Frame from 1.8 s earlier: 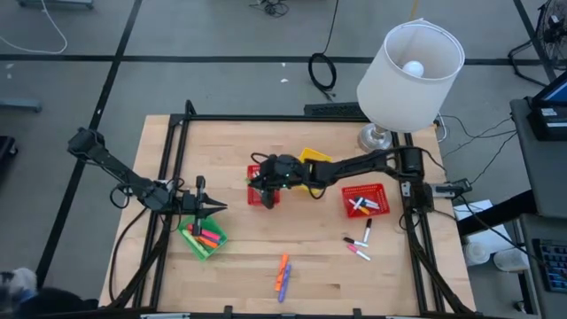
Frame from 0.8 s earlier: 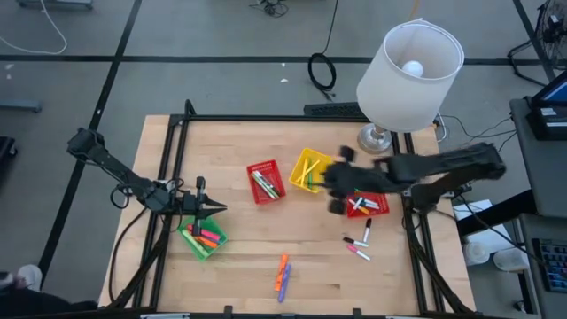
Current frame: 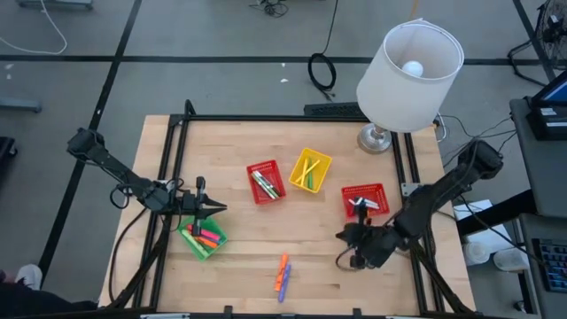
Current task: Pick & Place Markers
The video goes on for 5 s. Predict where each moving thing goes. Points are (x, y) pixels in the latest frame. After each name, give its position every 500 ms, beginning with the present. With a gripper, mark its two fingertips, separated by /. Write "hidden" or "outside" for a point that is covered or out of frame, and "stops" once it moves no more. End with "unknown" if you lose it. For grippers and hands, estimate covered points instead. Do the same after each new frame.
pink-capped white marker: hidden hidden hidden hidden hidden (346, 251) hidden hidden hidden (364, 193) (364, 193)
robot's right gripper: (336, 238)/(336, 238) (366, 263)/(366, 263) (360, 264)/(364, 255) (366, 262)/(369, 255) (366, 264)/(366, 263) (348, 272)/(348, 271) (369, 207)/(369, 206) (374, 203)/(374, 202) (375, 202)/(376, 195) (352, 250)/(352, 250) (374, 226)/(374, 226)

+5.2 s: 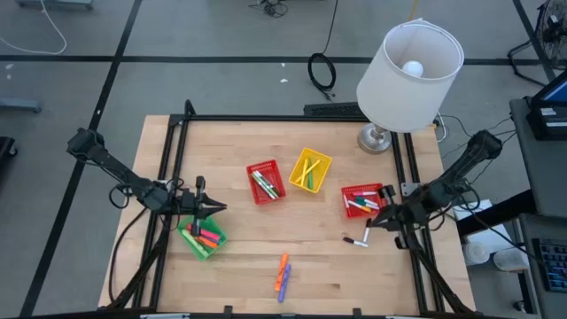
orange highlighter: (281, 272) (281, 272) (281, 272) hidden (281, 272) (273, 267) (237, 236) (227, 226) (226, 225) (225, 225) hidden
purple highlighter: (284, 283) (284, 283) (284, 283) (284, 283) (285, 284) (289, 293) (293, 298) stops
robot's left gripper: (226, 206)/(226, 208) (231, 203)/(231, 204) (277, 249)/(277, 249) (284, 255)/(289, 265) (280, 247)/(288, 261) (277, 248)/(284, 259) (276, 252)/(276, 253) (270, 245)/(271, 248) (238, 214)/(236, 226) (222, 201)/(216, 210) (232, 205)/(222, 212)

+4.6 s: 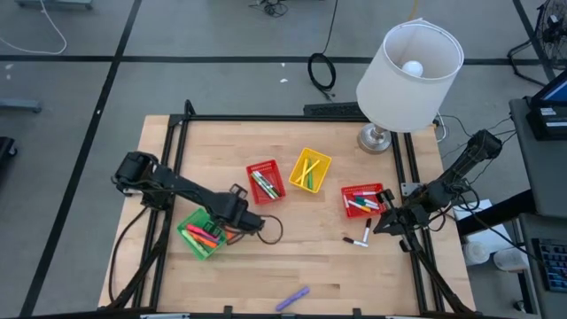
orange highlighter: (225, 225) hidden hidden hidden hidden hidden hidden (202, 239) stops
robot's left gripper: (227, 203)/(220, 212) (230, 204)/(220, 211) (229, 207)/(218, 213) (233, 211)/(224, 215) (230, 209)/(228, 211) (226, 206)/(224, 209) (196, 238)/(194, 241) (188, 230)/(186, 233) (186, 226)/(182, 233) (216, 222)/(212, 233) (236, 227)/(236, 228)

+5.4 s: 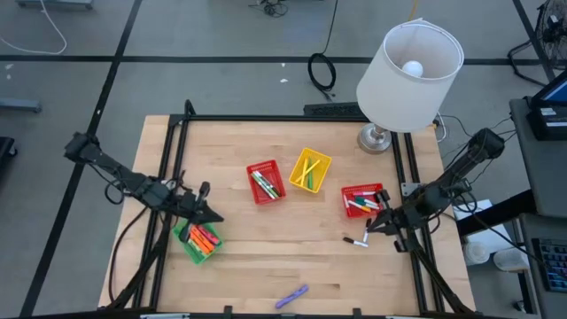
robot's left gripper: (224, 220)/(224, 220) (226, 206)/(226, 207) (226, 196)/(226, 197) (225, 193)/(225, 195) (226, 198)/(226, 201) stops
robot's right gripper: (369, 231)/(369, 231) (358, 218)/(358, 218) (327, 254)/(327, 254) (304, 303)/(303, 300) (301, 295)/(296, 281) (332, 270)/(332, 256) (347, 254)/(350, 242) (348, 255)/(350, 246) (350, 252)/(353, 244) (359, 244)/(365, 238) (357, 249)/(360, 244)

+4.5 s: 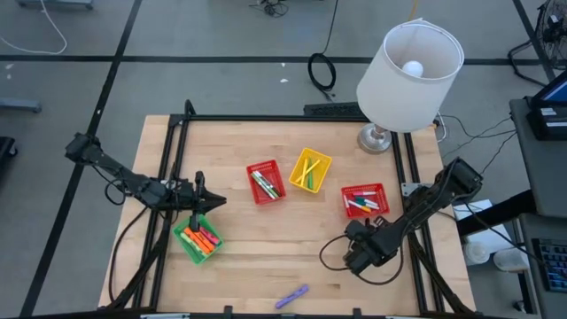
robot's left gripper: (226, 199)/(226, 202) (226, 199)/(226, 202) (226, 199)/(226, 202) (226, 199)/(226, 202) (226, 199)/(226, 202) (226, 199)/(226, 202) (226, 197)/(226, 200) (226, 186)/(227, 188) (276, 237)/(276, 238) (303, 282)/(303, 291) (292, 278)/(295, 295)
robot's right gripper: (359, 244)/(365, 238) (357, 249)/(360, 244) (348, 255)/(349, 254) (355, 210)/(356, 209) (363, 205)/(364, 202) (347, 215)/(349, 205) (372, 228)/(372, 227) (365, 221)/(365, 221) stops

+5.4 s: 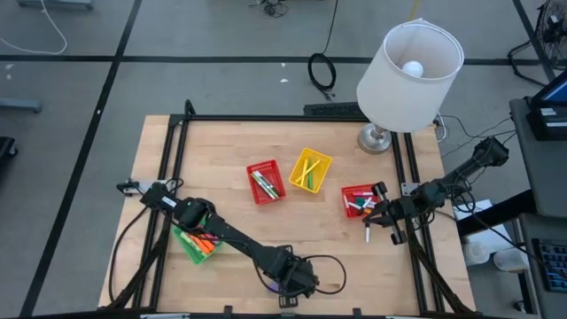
purple highlighter: (286, 284) hidden hidden hidden hidden hidden (189, 229) stops
robot's left gripper: (286, 270)/(287, 281) (285, 271)/(285, 275) (260, 242)/(259, 245) (209, 233)/(208, 236) (193, 230)/(192, 233) (205, 226)/(199, 240) (239, 220)/(239, 220) (224, 196)/(224, 196) (226, 191)/(226, 191) (225, 184)/(225, 184) (225, 183)/(226, 185)
robot's right gripper: (365, 219)/(365, 219) (365, 220)/(365, 220) (365, 220)/(365, 220) (365, 220)/(365, 220) (366, 219)/(366, 219) (366, 219)/(366, 219) (366, 219)/(366, 219) (366, 219)/(366, 219) (361, 210)/(361, 210) (343, 217)/(343, 217) (351, 232)/(351, 232)

